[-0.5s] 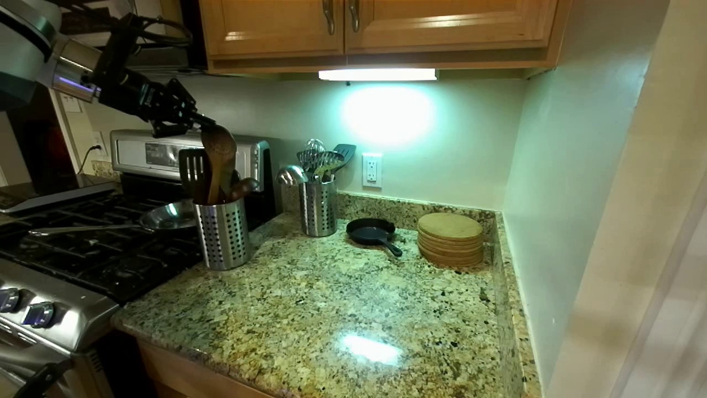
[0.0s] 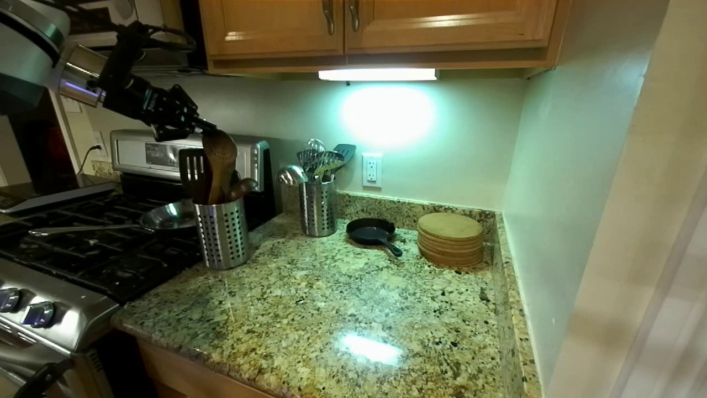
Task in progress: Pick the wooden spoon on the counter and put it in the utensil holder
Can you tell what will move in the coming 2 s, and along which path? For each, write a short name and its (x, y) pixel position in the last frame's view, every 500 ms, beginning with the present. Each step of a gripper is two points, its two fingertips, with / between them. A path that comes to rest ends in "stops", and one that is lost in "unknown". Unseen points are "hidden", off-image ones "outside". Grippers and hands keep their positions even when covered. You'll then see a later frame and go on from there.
wooden spoon: (219, 170) (222, 197) stops
gripper: (213, 131)/(212, 134) (212, 119)/(209, 130) (209, 81)/(203, 109) (210, 56)/(194, 95) (210, 49)/(188, 90)

